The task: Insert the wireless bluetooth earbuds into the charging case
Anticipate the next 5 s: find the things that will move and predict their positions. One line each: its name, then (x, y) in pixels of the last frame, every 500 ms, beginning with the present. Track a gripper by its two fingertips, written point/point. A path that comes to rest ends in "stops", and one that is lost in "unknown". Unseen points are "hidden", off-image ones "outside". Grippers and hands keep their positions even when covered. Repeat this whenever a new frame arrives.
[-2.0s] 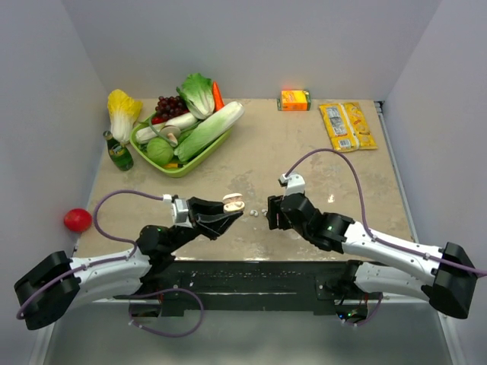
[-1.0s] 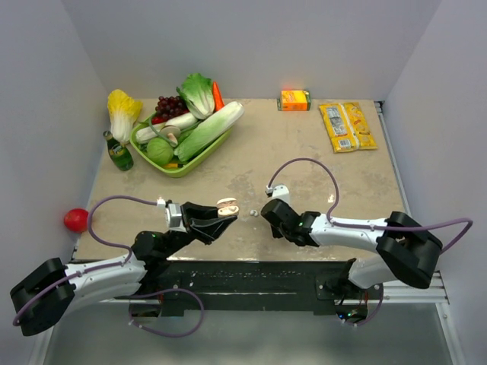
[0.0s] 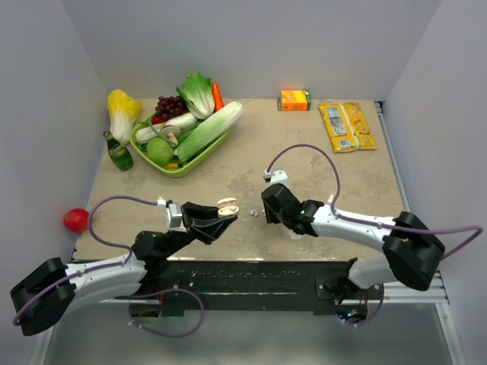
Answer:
robot's right gripper: (268, 211)/(276, 209) (276, 205)/(277, 205) (278, 200)/(280, 200) (280, 196)/(283, 196) (272, 220)/(279, 219) (274, 224)/(277, 224) (272, 218)/(277, 217) (269, 215)/(273, 213) (260, 227)/(264, 224) (259, 221)/(263, 219) (259, 230)/(259, 230)

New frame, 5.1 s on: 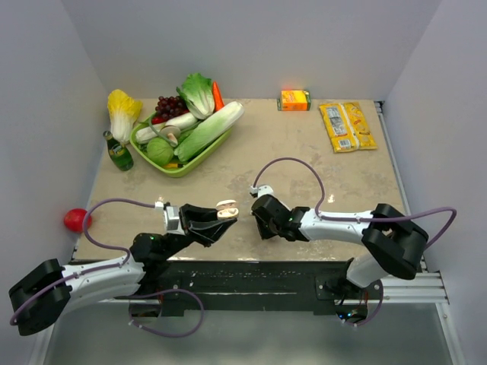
robot's right gripper: (260, 229)/(260, 229) (264, 222)/(264, 222) (263, 213)/(267, 212) (259, 214)/(268, 214) (255, 212)/(263, 212) (260, 211)/(264, 210) (262, 211)/(265, 210) (263, 217)/(270, 214) (267, 212)/(267, 212) (269, 218)/(269, 218) (265, 213)/(266, 213)

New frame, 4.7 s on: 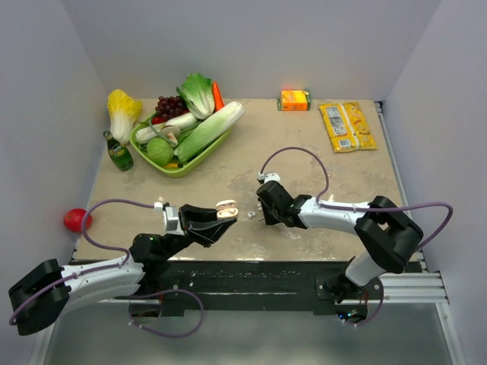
beige earbud: (262, 218) (261, 219) (260, 219) hidden hidden hidden hidden hidden (306, 198) hidden (317, 199)
robot's right gripper: (268, 216)/(268, 216) (263, 212)/(265, 211) (257, 208)/(267, 207) (255, 214)/(264, 214) (256, 215)/(263, 215) (259, 214)/(262, 214) (264, 209)/(266, 208) (266, 194)/(268, 194) (267, 208)/(267, 208) (284, 192)/(290, 193) (307, 185)/(316, 187)

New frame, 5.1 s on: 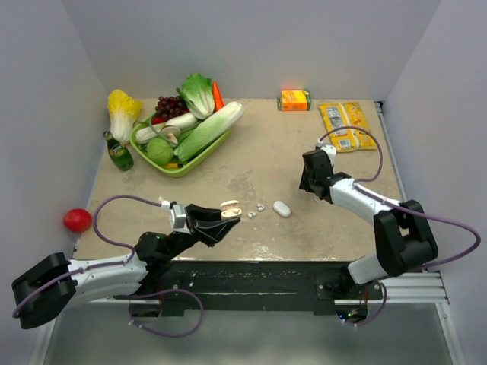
robot's right gripper: (306, 183)/(316, 185) (309, 189)/(321, 191) (305, 189)/(316, 191) (313, 189)/(324, 192) (327, 197)/(327, 197) (323, 203)/(323, 203) (319, 202)/(319, 202) (315, 207)/(315, 207) (312, 208)/(313, 208) (302, 193)/(315, 199) (305, 196)/(318, 201)

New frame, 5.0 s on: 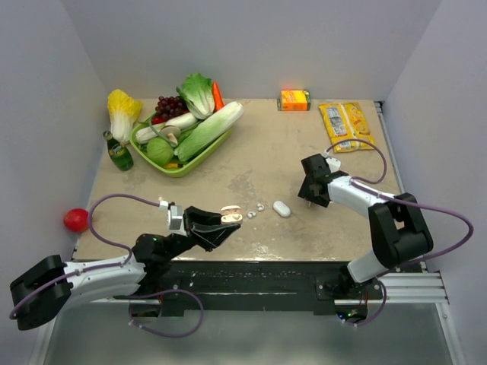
beige charging case: (231, 215) (232, 215) (234, 216) (235, 216) (237, 217) (236, 216) (234, 216) (233, 215) (234, 214) (252, 203) (263, 186)
beige earbud: (310, 204) (310, 204) (309, 204) (309, 204) (309, 205) (309, 205) hidden hidden hidden (294, 157) (284, 149)
robot's left gripper: (237, 216)/(239, 224) (238, 217)/(240, 224) (240, 218)/(243, 225) (242, 219)/(244, 225) (242, 219)/(244, 226) (242, 219)/(244, 226) (240, 218)/(242, 225) (239, 217)/(240, 224) (237, 214)/(240, 221) (254, 207)/(258, 214) (272, 191)/(276, 198)
robot's right gripper: (305, 196)/(318, 201) (307, 196)/(317, 200) (308, 197)/(317, 200) (311, 199)/(315, 200) (307, 199)/(316, 202) (309, 200)/(316, 203) (310, 201)/(314, 202) (308, 205)/(311, 206) (300, 169)/(304, 169) (298, 158)/(302, 156) (285, 155)/(289, 154)

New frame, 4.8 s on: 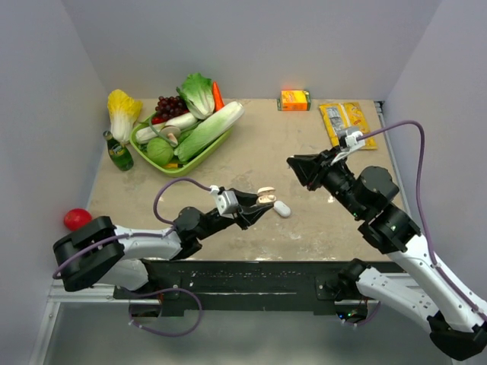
beige charging case: (266, 195) (258, 172) (249, 157) (240, 146) (240, 148) (239, 148) (238, 145) stops
beige earbud: (291, 157) (273, 137) (259, 120) (249, 113) (248, 135) (245, 137) (243, 141) hidden hidden hidden hidden
robot's left gripper: (269, 196)/(273, 203) (266, 174)/(270, 181) (249, 150)/(255, 157) (243, 145)/(249, 151) stops
robot's right gripper: (289, 158)/(293, 156) (272, 141)/(276, 139) (234, 101)/(238, 99) (251, 118)/(255, 116) (245, 134)/(250, 133) (241, 138)/(246, 137) (240, 140)/(244, 139) (235, 142)/(239, 141) (234, 142)/(238, 141) (234, 145)/(239, 143) (229, 149)/(241, 145)

